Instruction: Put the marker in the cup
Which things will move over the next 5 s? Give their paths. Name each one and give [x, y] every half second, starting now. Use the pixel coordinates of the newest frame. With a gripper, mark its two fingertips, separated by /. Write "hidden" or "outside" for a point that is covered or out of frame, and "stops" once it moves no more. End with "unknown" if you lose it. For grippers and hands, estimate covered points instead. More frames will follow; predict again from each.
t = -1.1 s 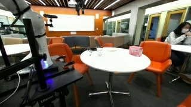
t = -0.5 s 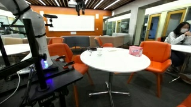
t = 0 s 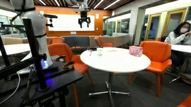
marker: [91, 54] [91, 54] [91, 54] [91, 54] [91, 54] [91, 54] [91, 54] [91, 54] [91, 51] [92, 46] [95, 44]
gripper: [88, 27]/[82, 28] [92, 38]/[85, 38] [92, 41]/[85, 42] [92, 42]/[85, 42] [92, 48]/[86, 48] [94, 51]/[88, 51] [94, 52]/[89, 52] [92, 53]/[90, 53] [92, 51]/[91, 51] [93, 44]/[92, 44] [94, 40]/[93, 40]

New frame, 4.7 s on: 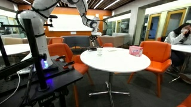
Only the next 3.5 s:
marker: [93, 44] [96, 44] [97, 45] [98, 46] [98, 48] [99, 50] [100, 51] [100, 51]
gripper: [93, 42]/[92, 42] [95, 40]/[94, 40] [97, 40]/[96, 40] [97, 42]/[96, 42] [97, 45]/[96, 45] [99, 45]/[98, 45] [101, 45]/[97, 45] [101, 43]/[95, 42]

